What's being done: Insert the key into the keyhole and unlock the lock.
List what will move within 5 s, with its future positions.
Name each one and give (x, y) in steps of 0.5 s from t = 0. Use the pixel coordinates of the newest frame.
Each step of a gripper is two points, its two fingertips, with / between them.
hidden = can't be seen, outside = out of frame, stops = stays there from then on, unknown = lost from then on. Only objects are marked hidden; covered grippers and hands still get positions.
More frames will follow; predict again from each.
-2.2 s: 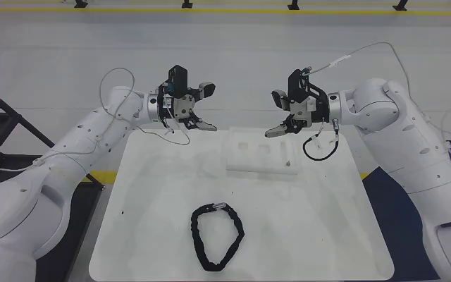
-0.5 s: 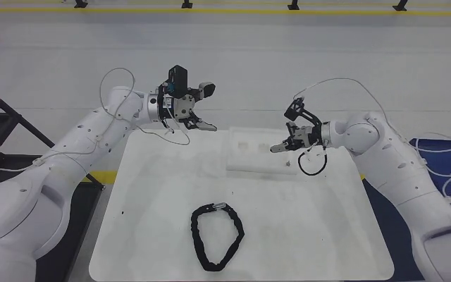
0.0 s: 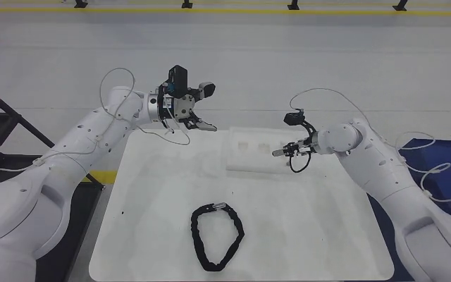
small silver key: (288, 164) (288, 164) (288, 164) (288, 164) (288, 164) (288, 163) (286, 159) (283, 154) (278, 151) (274, 149) (273, 148)
robot's right gripper: (272, 154)/(297, 149) (270, 157)/(298, 157) (270, 161)/(301, 159) (273, 164)/(295, 163) (278, 164)/(290, 164) (283, 166)/(287, 166) (286, 160)/(287, 160) (271, 157)/(271, 157) (263, 162)/(263, 161) (272, 149)/(272, 149) (272, 149)/(272, 149)

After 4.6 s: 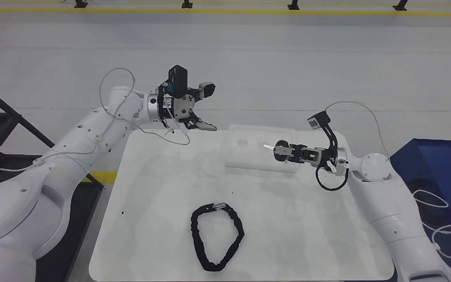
small silver key: (273, 148) (273, 148) (273, 148) (273, 148) (273, 148) (273, 148) (273, 148) (273, 148) (273, 148) (268, 156) (266, 164)
black chain lock: (217, 235) (217, 235) (217, 235) (217, 235) (217, 235) (217, 235) (217, 235) (217, 235) (219, 233) (226, 212) (236, 190)
robot's left gripper: (215, 86)/(216, 132) (216, 97)/(217, 141) (221, 136)/(216, 180) (219, 173)/(207, 212) (220, 176)/(208, 214) (222, 186)/(214, 225) (219, 186)/(214, 226) (222, 191)/(218, 218) (227, 200)/(226, 201) (236, 184)/(236, 185) (247, 165)/(247, 167)
robot's right gripper: (272, 149)/(272, 149) (272, 149)/(272, 149) (272, 149)/(272, 149) (272, 149)/(272, 149) (272, 149)/(272, 149) (272, 149)/(272, 149) (272, 149)/(272, 149) (272, 149)/(272, 149) (272, 149)/(272, 149) (265, 155)/(265, 155) (267, 165)/(267, 165)

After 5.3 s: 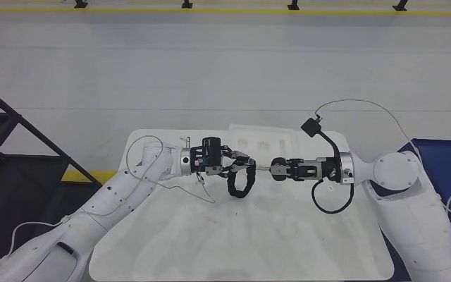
black chain lock: (241, 178) (240, 183) (246, 182) (250, 184) (252, 186) stops
robot's left gripper: (251, 160)/(251, 162) (251, 161)/(251, 162) (258, 165)/(258, 167) (264, 168)/(264, 169) (266, 169)/(265, 170) (266, 171)/(266, 172) (265, 169)/(264, 171) (265, 170)/(265, 172) stops
robot's right gripper: (268, 170)/(268, 170) (266, 171)/(266, 171) (270, 177)/(270, 177) (273, 176)/(273, 176) (272, 177)/(273, 177) (272, 176)/(273, 176) (271, 179)/(272, 179) (271, 180)/(272, 180) (270, 181)/(271, 181) (271, 179)/(271, 179) (271, 176)/(271, 176)

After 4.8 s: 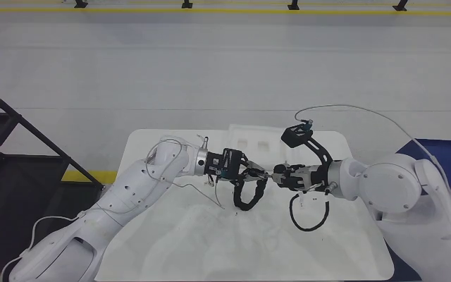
small silver key: (271, 176) (269, 176) (269, 174) (268, 171) (268, 163) (269, 160) (270, 164) (271, 173) (271, 177) stops
black chain lock: (250, 189) (251, 187) (250, 188) (250, 187) (248, 181) (248, 179) (250, 182) (252, 186) (251, 188) (250, 189) (258, 196)
robot's left gripper: (265, 173)/(265, 174) (266, 173)/(266, 175) (266, 175)/(266, 177) (262, 172)/(261, 173) (262, 163)/(262, 165) (259, 163)/(259, 165) (265, 164)/(265, 166) (268, 171)/(267, 172) (265, 176)/(265, 177) stops
robot's right gripper: (271, 176)/(271, 176) (269, 176)/(270, 176) (263, 177)/(271, 173) (263, 193)/(286, 163) (265, 206)/(283, 168) (267, 203)/(279, 152) (265, 210)/(273, 155) (268, 206)/(274, 152) (273, 195)/(275, 152) (270, 179)/(271, 166) (268, 171)/(268, 171)

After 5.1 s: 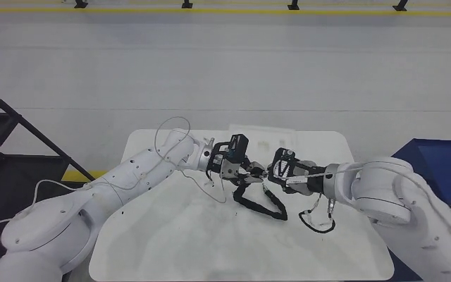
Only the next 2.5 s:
small silver key: (269, 176) (262, 186) (257, 199) (260, 217) stops
black chain lock: (260, 197) (255, 201) (250, 204) (248, 207) stops
robot's left gripper: (265, 178)/(264, 179) (257, 177)/(257, 178) (249, 198)/(249, 199) (250, 203)/(245, 219) (247, 144)/(240, 184) (231, 88)/(231, 132)
robot's right gripper: (268, 172)/(268, 172) (266, 193)/(279, 154) (273, 190)/(289, 146) (274, 188)/(289, 145) (276, 174)/(284, 133) (274, 139)/(280, 102)

